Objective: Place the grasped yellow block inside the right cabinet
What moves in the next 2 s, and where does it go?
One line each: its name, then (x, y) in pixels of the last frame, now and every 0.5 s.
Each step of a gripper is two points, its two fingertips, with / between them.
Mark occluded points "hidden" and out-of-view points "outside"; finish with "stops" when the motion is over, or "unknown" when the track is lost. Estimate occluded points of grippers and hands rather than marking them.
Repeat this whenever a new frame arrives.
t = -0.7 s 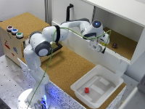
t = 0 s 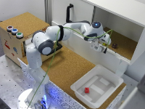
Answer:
gripper: (102, 42)/(102, 42) (103, 41)/(103, 41) (103, 39)/(103, 39) (98, 37)/(98, 37) (93, 37)/(90, 35)

